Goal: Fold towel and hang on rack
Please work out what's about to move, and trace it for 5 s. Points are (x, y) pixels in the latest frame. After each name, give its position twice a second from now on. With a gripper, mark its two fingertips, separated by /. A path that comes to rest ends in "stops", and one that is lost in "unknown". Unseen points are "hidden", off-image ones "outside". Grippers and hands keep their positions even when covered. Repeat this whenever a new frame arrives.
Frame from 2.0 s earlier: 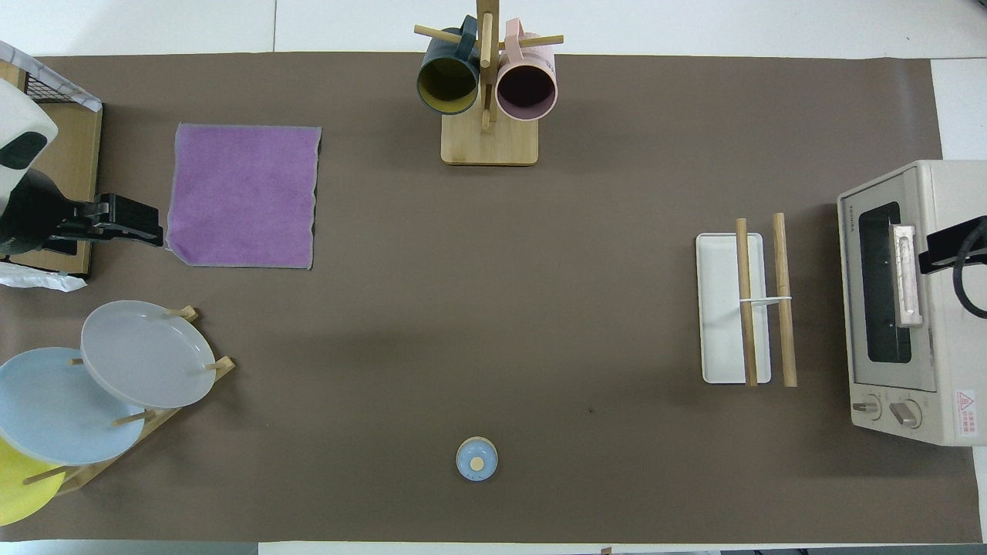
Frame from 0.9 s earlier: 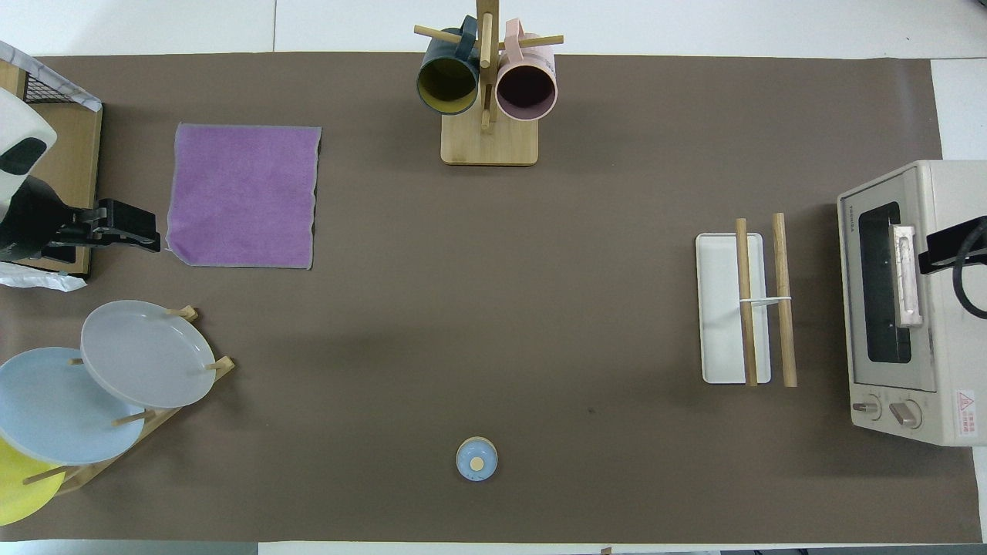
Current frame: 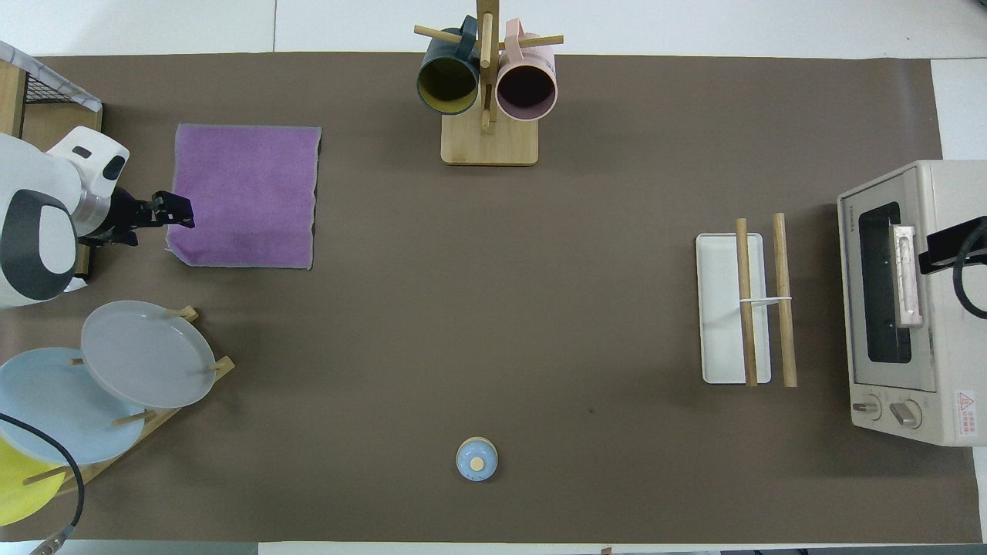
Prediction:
purple and grey towel: (244, 196) (244, 196) (244, 196) (244, 196) (244, 196) (245, 194) (272, 194) (290, 198) stops
robot's left gripper: (185, 221)/(131, 238) (182, 227)/(145, 243) (174, 235)/(153, 245) (166, 241)/(165, 242) (164, 237)/(164, 238) (164, 208)/(164, 209) (264, 196)/(264, 196) (308, 242)/(304, 242) (301, 232)/(252, 231) (277, 226)/(227, 227) (284, 233)/(240, 233)

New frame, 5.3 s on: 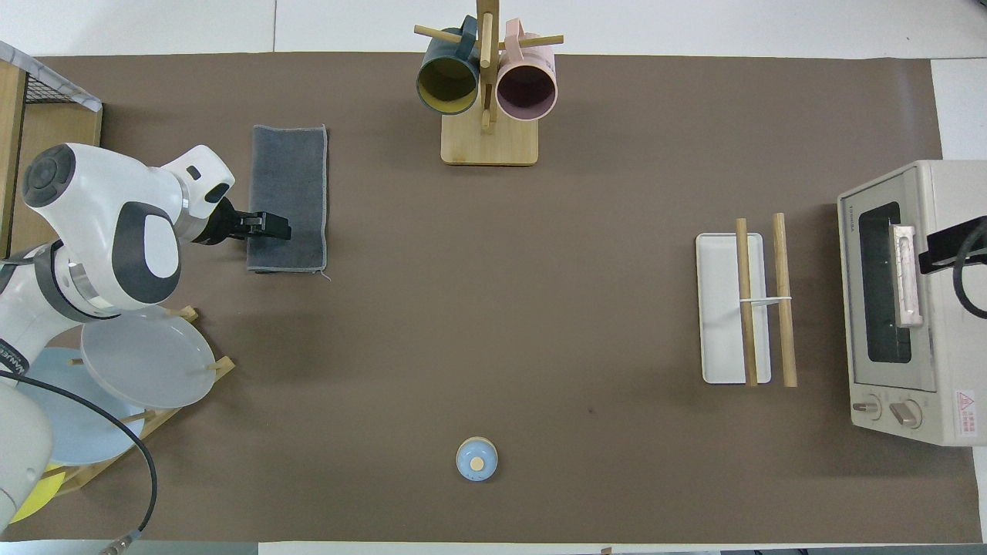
purple and grey towel: (288, 199) (288, 199) (288, 199) (288, 199) (291, 206) (299, 217) (313, 220) (322, 236) (370, 251) (460, 267) (488, 272)
robot's left gripper: (285, 231)/(244, 231) (283, 230)/(250, 229) (277, 231)/(251, 229) (265, 230)/(264, 230) (263, 215)/(262, 215) (289, 200)/(288, 201) (285, 200)/(285, 201) (290, 212)/(289, 213) (359, 218)/(359, 220) (449, 236)/(450, 237) (485, 248)/(485, 249)

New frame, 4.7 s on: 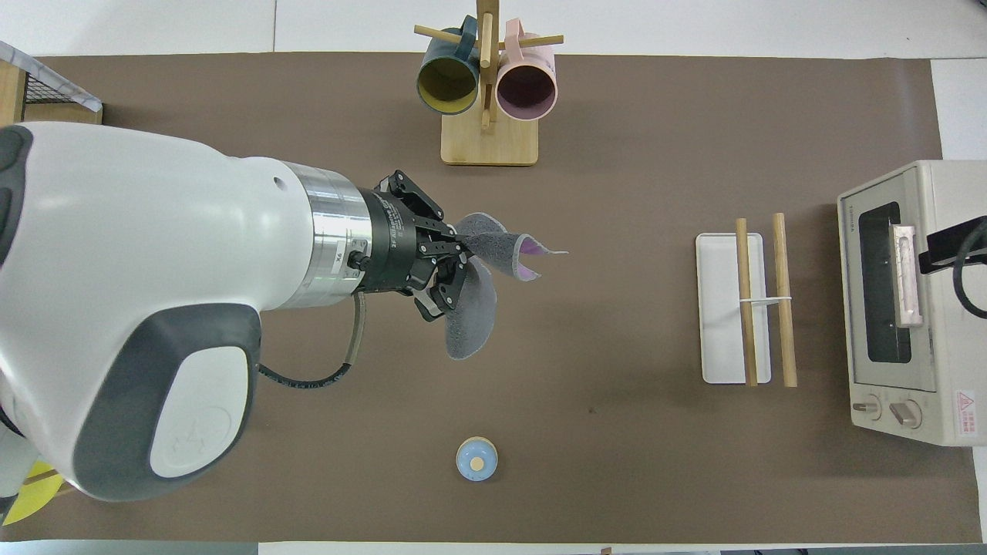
purple and grey towel: (483, 274) (491, 270) (495, 274) (495, 274) (495, 274) (495, 273) (495, 274) (493, 276) (505, 281) (556, 305) (631, 334)
robot's left gripper: (465, 244)/(466, 245) (489, 251)/(490, 252) (488, 253)/(489, 254) (487, 253)/(488, 254) (486, 253)/(487, 255) (486, 253)/(487, 254) (486, 252)/(487, 254) (485, 253)/(486, 254) (484, 254)/(487, 259) (460, 224)/(495, 295) (371, 176)/(407, 253)
robot's right gripper: outside/(929, 263) outside/(929, 263) (939, 276)/(857, 277) (701, 259)/(652, 191) (537, 251)/(523, 162) (522, 273)/(509, 191) (518, 287)/(502, 213) (508, 260)/(503, 247) (515, 255)/(514, 253) (551, 279)/(550, 278) (628, 313)/(627, 312)

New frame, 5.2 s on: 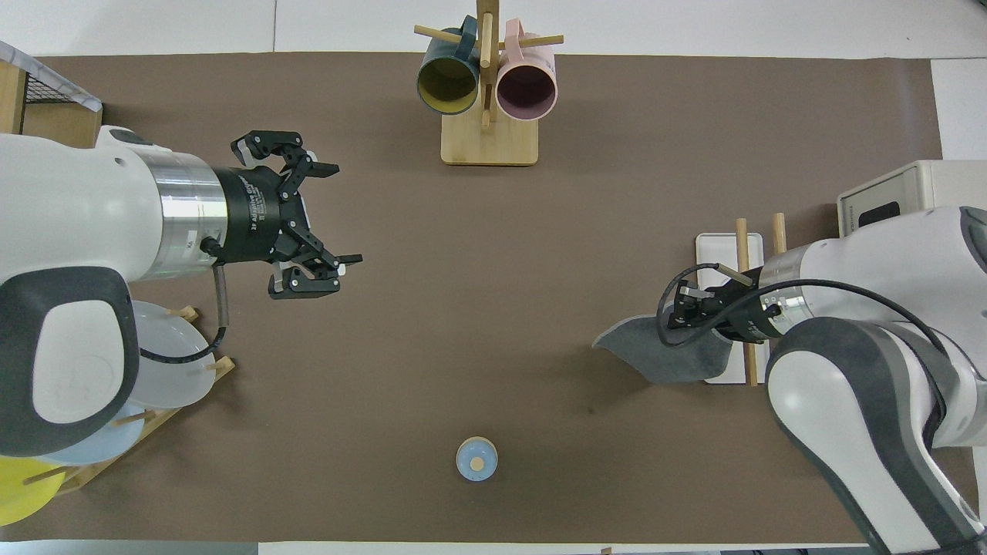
purple and grey towel: (668, 347) (732, 352) (769, 334) (775, 325) (775, 319) (768, 320) (754, 321) stops
robot's left gripper: (329, 173)/(351, 254) (247, 192)/(231, 271) (208, 219)/(152, 270) (163, 245)/(80, 259) (165, 243)/(79, 244) (156, 243)/(70, 242) (151, 243)/(65, 242) (139, 241)/(52, 242) stops
robot's right gripper: (674, 323)/(672, 322) (760, 335)/(758, 335) (827, 321)/(825, 321) (838, 297)/(836, 297) (843, 297)/(835, 297) (875, 294)/(813, 298) (930, 294)/(852, 298) outside/(913, 315) outside/(921, 309) outside/(926, 288) outside/(933, 271)

